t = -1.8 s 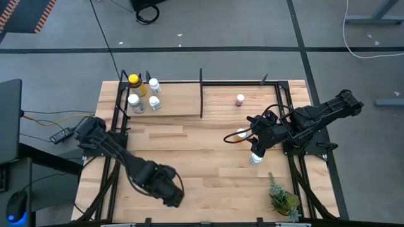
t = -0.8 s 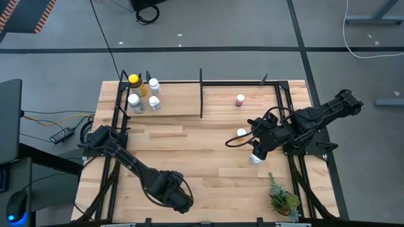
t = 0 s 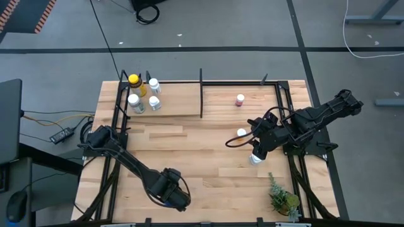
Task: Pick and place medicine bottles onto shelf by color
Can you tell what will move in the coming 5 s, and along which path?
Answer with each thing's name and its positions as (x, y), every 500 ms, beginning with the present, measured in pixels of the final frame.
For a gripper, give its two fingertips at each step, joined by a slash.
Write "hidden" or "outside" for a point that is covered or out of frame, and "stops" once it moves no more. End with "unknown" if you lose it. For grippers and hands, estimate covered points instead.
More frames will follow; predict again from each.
blue-lidded jar: (170, 198) (170, 198) (170, 199) (171, 200) (172, 197) (175, 177) (176, 146) (173, 109) (170, 92) (165, 84) (169, 88)
robot's left gripper: (164, 191)/(175, 197) (165, 192)/(177, 198) (168, 195)/(179, 201) (168, 195)/(179, 201) (170, 197)/(178, 201) (175, 186)/(182, 191) (178, 141)/(183, 148) (172, 97)/(175, 103) (170, 79)/(174, 84) (168, 81)/(171, 87) (171, 84)/(174, 89)
robot's right gripper: (248, 142)/(252, 132) (249, 144)/(252, 133) (249, 144)/(252, 133) (249, 144)/(252, 133) (249, 144)/(252, 133) (248, 144)/(252, 133) (248, 143)/(253, 133) (247, 135)/(253, 125) (245, 124)/(252, 116) (245, 116)/(253, 108) (245, 113)/(254, 106)

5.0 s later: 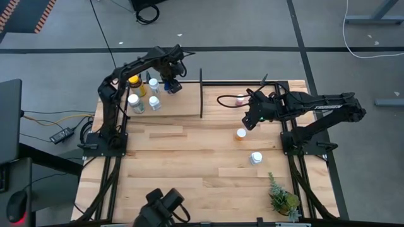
pink bottle with white cap: (240, 100) (240, 100) (240, 100) (240, 100) hidden (240, 100) (240, 100) (240, 100) (236, 100) (229, 90) (210, 84)
robot's left gripper: (171, 84)/(174, 89) (170, 84)/(174, 90) (171, 82)/(176, 89) (175, 70)/(181, 78) (176, 61)/(182, 67) (177, 67)/(183, 75) (174, 77)/(181, 85) (179, 87)/(186, 95) (165, 100)/(172, 106) (152, 103)/(159, 109) (148, 99)/(155, 105)
robot's right gripper: (245, 113)/(254, 106) (245, 114)/(254, 107) (245, 114)/(254, 107) (245, 114)/(254, 107) (240, 106)/(249, 101) (238, 102)/(248, 97) (236, 102)/(246, 97) (235, 102)/(243, 97) (236, 102)/(241, 99) (227, 91)/(233, 88) (211, 84)/(216, 80)

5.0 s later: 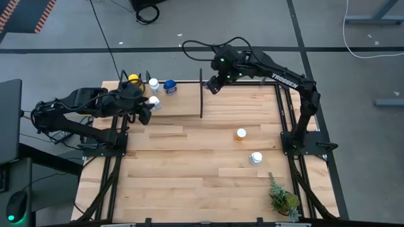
pink bottle with white cap: (210, 84) (202, 81) (196, 88) (190, 96) (189, 97) (189, 97) (189, 97) (189, 98) (189, 97) (191, 94) (192, 92)
robot's left gripper: (148, 99)/(155, 105) (149, 102)/(155, 107) (153, 100)/(158, 106) (175, 94)/(181, 106) (185, 83)/(191, 98) (181, 88)/(187, 102) (188, 93)/(193, 107) (192, 95)/(198, 109) (188, 97)/(194, 110) (190, 96)/(196, 108) (191, 93)/(198, 103)
robot's right gripper: (211, 84)/(216, 80) (201, 83)/(206, 79) (193, 101)/(195, 94) (189, 100)/(192, 94) (192, 104)/(195, 97) (191, 102)/(194, 96) (188, 99)/(190, 93) (188, 96)/(191, 91) (188, 91)/(191, 86) (186, 87)/(190, 82) (186, 86)/(189, 82)

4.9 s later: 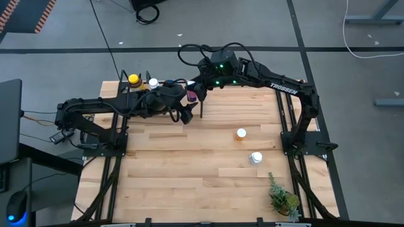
pink bottle with white cap: (192, 92) (191, 93) (190, 91) (184, 80) (181, 70) (184, 67) (186, 66) (186, 67) (186, 71) (186, 75) (185, 77)
robot's left gripper: (191, 94)/(198, 105) (191, 93)/(196, 99) (189, 91)/(194, 96) (179, 76)/(183, 79) (181, 73)/(185, 75) (186, 70)/(189, 72) (189, 71)/(193, 73) (189, 71)/(193, 75) (174, 64)/(179, 68) (179, 69)/(182, 73) (180, 68)/(182, 73)
robot's right gripper: (186, 86)/(189, 81) (186, 88)/(189, 83) (185, 87)/(189, 81) (187, 77)/(191, 69) (187, 83)/(191, 75) (186, 78)/(191, 70) (186, 77)/(191, 70) (188, 75)/(192, 69) (189, 78)/(192, 71) (187, 86)/(189, 77) (187, 87)/(189, 79)

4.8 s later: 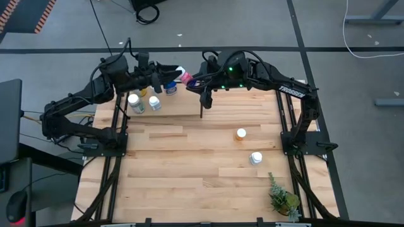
pink bottle with white cap: (186, 77) (185, 76) (185, 76) (185, 77) (181, 72) (179, 77) (186, 80) (189, 83) stops
robot's left gripper: (179, 67)/(182, 72) (184, 71)/(187, 80) (185, 69)/(188, 79) (185, 70)/(187, 76) (180, 61)/(182, 66) (178, 69)/(183, 74) (188, 78)/(192, 82) (191, 77)/(196, 81) (192, 80)/(197, 85) (190, 78)/(195, 83) (189, 78)/(195, 83)
robot's right gripper: (187, 87)/(189, 79) (187, 87)/(189, 79) (187, 87)/(189, 79) (187, 87)/(189, 79) (190, 87)/(194, 77) (192, 88)/(198, 78) (192, 88)/(198, 78) (198, 88)/(203, 78) (203, 78)/(210, 69) stops

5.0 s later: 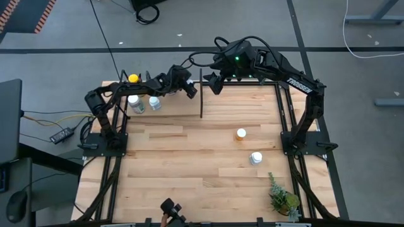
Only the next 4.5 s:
orange pill bottle with white cap: (241, 134) (241, 134) (241, 134) (241, 134) (241, 134) (241, 134) (239, 135) (229, 138) stops
robot's left gripper: (189, 78)/(195, 83) (190, 78)/(195, 84) (189, 90)/(194, 97) (180, 106)/(183, 113) (177, 112)/(180, 119) stops
robot's right gripper: (204, 77)/(210, 68) (209, 84)/(216, 76) (227, 107)/(236, 102) (234, 131)/(245, 125) (236, 138)/(247, 133) (236, 136)/(245, 131) (236, 140)/(245, 135) (222, 135)/(227, 132) (232, 143)/(234, 134) (230, 144)/(228, 134)

